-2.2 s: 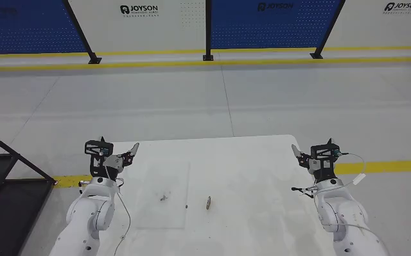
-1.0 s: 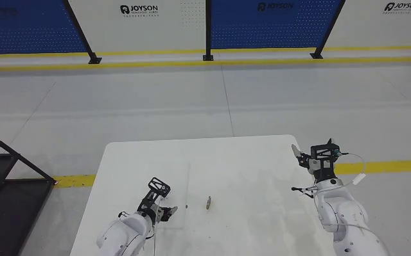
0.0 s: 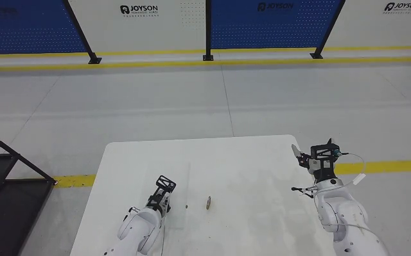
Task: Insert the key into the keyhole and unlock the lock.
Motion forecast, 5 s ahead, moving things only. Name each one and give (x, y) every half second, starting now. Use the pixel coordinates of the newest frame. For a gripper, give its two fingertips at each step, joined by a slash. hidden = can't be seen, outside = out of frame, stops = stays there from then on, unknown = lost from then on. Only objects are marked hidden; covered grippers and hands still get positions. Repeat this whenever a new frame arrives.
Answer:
robot's left gripper: (158, 193)/(167, 198) (161, 194)/(163, 195) (161, 194)/(161, 194) (163, 183)/(163, 184) (150, 168)/(150, 168) stops
robot's right gripper: (287, 142)/(328, 136) (287, 142)/(328, 136) (287, 142)/(328, 136) (287, 142)/(327, 136) (266, 158)/(305, 147) (211, 221)/(238, 194) (196, 215)/(222, 194) (200, 203)/(211, 196) (204, 202)/(215, 194) (203, 200)/(211, 195) (205, 192)/(206, 192)

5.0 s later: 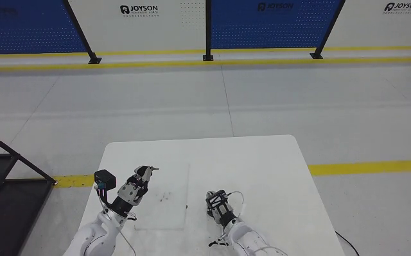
small silver key: (153, 168) (156, 165) (164, 167) (170, 168) (177, 172) (190, 176) (200, 177) (203, 177) (206, 177) stops
brass padlock: (211, 198) (226, 181) (237, 176) (237, 175) (224, 175) (218, 175) (218, 175) (217, 175) stops
robot's left gripper: (149, 168)/(150, 168) (152, 164)/(152, 164) (159, 166)/(159, 166) (162, 165)/(162, 166) (167, 168)/(167, 168) (186, 175)/(186, 176) (193, 176)/(193, 176) (195, 175)/(195, 175) (198, 175)/(198, 176) (200, 177)/(200, 177) (201, 179)/(201, 180)
robot's right gripper: (205, 192)/(206, 192) (221, 175)/(221, 174) (234, 170)/(234, 170) (234, 170)/(234, 169) (218, 168)/(218, 167) (214, 169)/(214, 169) (214, 169)/(214, 169) (214, 169)/(214, 169) (212, 168)/(212, 168) (209, 170)/(209, 169) (209, 171)/(209, 170)

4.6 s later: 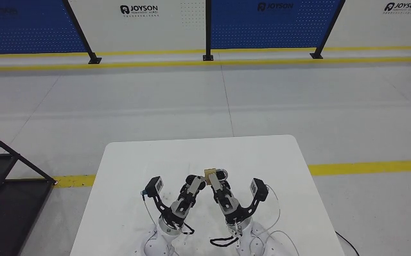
small silver key: (207, 179) (207, 180) (207, 182) (208, 183) (208, 184) (208, 186) (209, 187) (209, 189) (209, 191) (198, 204) (200, 196)
brass padlock: (215, 176) (215, 177) (215, 178) (216, 179) (216, 180) (216, 181) (215, 182) (215, 182) (215, 183) (203, 197) (205, 190)
robot's left gripper: (200, 177)/(200, 177) (200, 180)/(201, 180) (200, 181)/(200, 182) (202, 184)/(202, 184) (203, 186)/(203, 187) (204, 190)/(204, 190) (205, 191)/(206, 192) (205, 192)/(205, 193) (186, 180)/(200, 199) (154, 167)/(168, 197) (159, 175)/(166, 203)
robot's right gripper: (209, 170)/(209, 169) (209, 171)/(209, 170) (210, 172)/(210, 172) (209, 174)/(209, 174) (210, 175)/(210, 174) (209, 175)/(210, 174) (209, 176)/(209, 175) (209, 176)/(209, 175) (211, 173)/(212, 173) (196, 192)/(196, 191) (199, 184)/(200, 183)

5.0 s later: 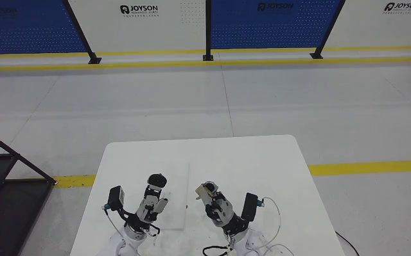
brass padlock: (205, 190) (209, 183) (204, 184) (200, 185) (199, 186) stops
robot's left gripper: (159, 175)/(166, 203) (167, 177)/(176, 207) (187, 187)/(194, 210) (193, 192)/(195, 202) (194, 197)/(194, 197) (192, 199)/(192, 200) (193, 202)/(193, 202) (190, 194)/(198, 208) (193, 195)/(199, 206) (194, 196)/(197, 202) (195, 198)/(195, 198)
robot's right gripper: (199, 184)/(200, 183) (205, 177)/(205, 176) (198, 178)/(198, 177) (195, 179)/(195, 178) (194, 180)/(194, 179) (194, 180)/(194, 179) (193, 180)/(193, 179) (194, 179)/(194, 179) (193, 180)/(193, 179) stops

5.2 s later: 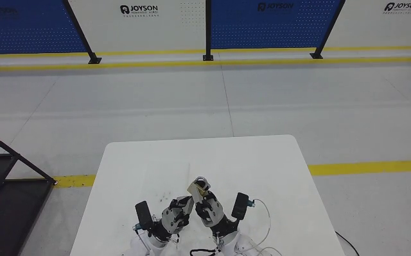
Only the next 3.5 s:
small silver key: (193, 196) (193, 196) (192, 196) (190, 192) (187, 190) (179, 200) (173, 209) (175, 210)
brass padlock: (197, 188) (196, 188) (197, 186) (195, 182) (191, 181) (181, 192) (174, 201) (175, 202)
robot's left gripper: (193, 197)/(194, 198) (193, 198)/(193, 198) (191, 198)/(192, 198) (183, 189)/(194, 207) (127, 172)/(151, 201) (114, 169)/(144, 194) stops
robot's right gripper: (190, 184)/(193, 179) (193, 182)/(194, 182) (193, 181)/(194, 180) (194, 179)/(195, 178) (180, 177)/(180, 176) (161, 201)/(162, 201) (155, 203)/(180, 193) (195, 187)/(233, 174)

